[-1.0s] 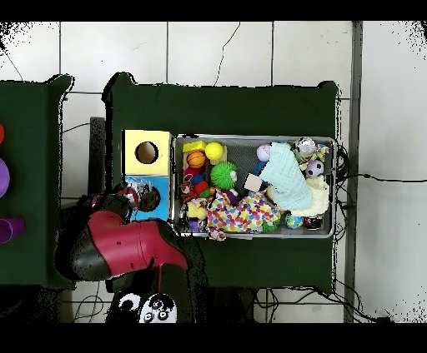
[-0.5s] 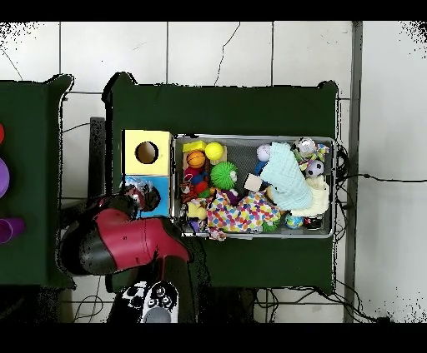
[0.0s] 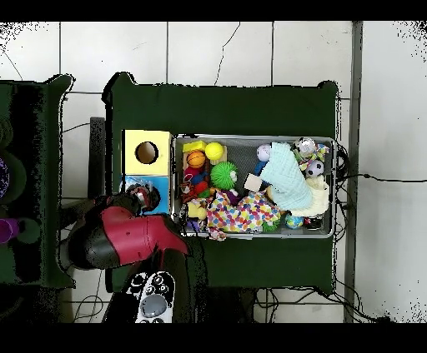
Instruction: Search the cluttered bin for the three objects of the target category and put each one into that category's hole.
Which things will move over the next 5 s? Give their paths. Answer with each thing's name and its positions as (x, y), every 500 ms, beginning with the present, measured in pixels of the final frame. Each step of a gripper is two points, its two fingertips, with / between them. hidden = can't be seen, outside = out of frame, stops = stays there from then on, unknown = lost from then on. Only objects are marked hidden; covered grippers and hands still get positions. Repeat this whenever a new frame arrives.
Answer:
clear crumpled plastic bottle: (139, 186) (138, 182) (138, 178) (139, 174) (141, 172) (145, 173) (151, 177) (155, 182) (157, 183) (158, 184) (158, 186)
gripper: (138, 182)/(138, 182) (138, 177)/(138, 177) (138, 169)/(138, 169) (140, 165)/(140, 165) (143, 162)/(143, 162) (144, 164)/(144, 164) (152, 171)/(152, 171) (159, 176)/(159, 176) (159, 176)/(159, 176) (160, 178)/(160, 178) (160, 183)/(160, 183)

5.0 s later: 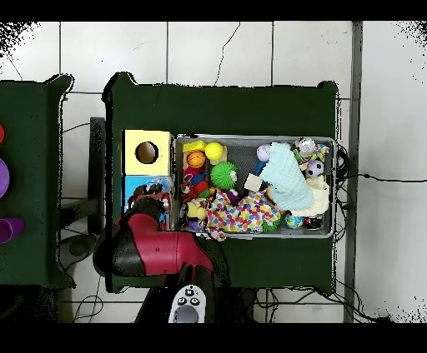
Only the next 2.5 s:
clear crumpled plastic bottle: (158, 186) (157, 187) (154, 190) (149, 196) stops
gripper: (160, 183)/(160, 183) (160, 185)/(160, 185) (156, 186)/(156, 186) (150, 197)/(150, 197) (152, 203)/(152, 203) (151, 207)/(151, 207)

